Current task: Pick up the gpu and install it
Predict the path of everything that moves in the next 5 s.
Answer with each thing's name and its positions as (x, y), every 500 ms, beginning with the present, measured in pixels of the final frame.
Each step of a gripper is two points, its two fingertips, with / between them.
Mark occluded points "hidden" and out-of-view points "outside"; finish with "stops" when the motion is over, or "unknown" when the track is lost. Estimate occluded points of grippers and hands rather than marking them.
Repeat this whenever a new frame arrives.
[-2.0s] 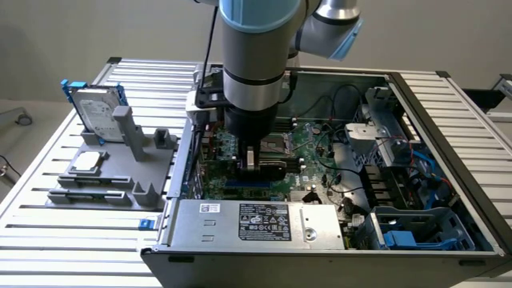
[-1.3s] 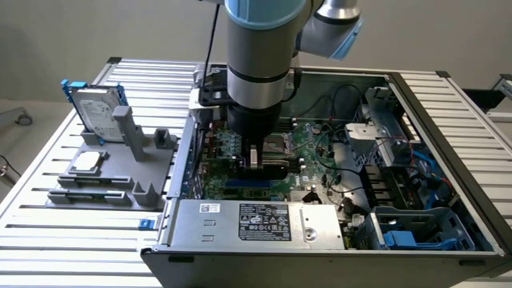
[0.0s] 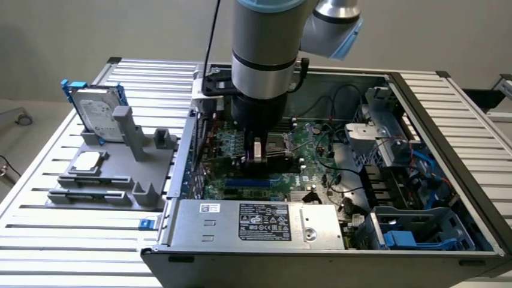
black graphics card: (247, 163) (249, 161) (250, 160) (251, 159) (253, 158) (255, 156) (257, 152) (258, 148) (260, 144) (263, 139) (267, 134)
gripper: (251, 159)/(251, 167) (252, 156)/(253, 164) (253, 155)/(254, 163) (255, 154)/(255, 162) (256, 153)/(257, 160) (258, 151)/(259, 159) (260, 146)/(261, 154) (261, 141)/(262, 149) (260, 138)/(261, 145) (264, 132)/(265, 140) (268, 129)/(269, 136)

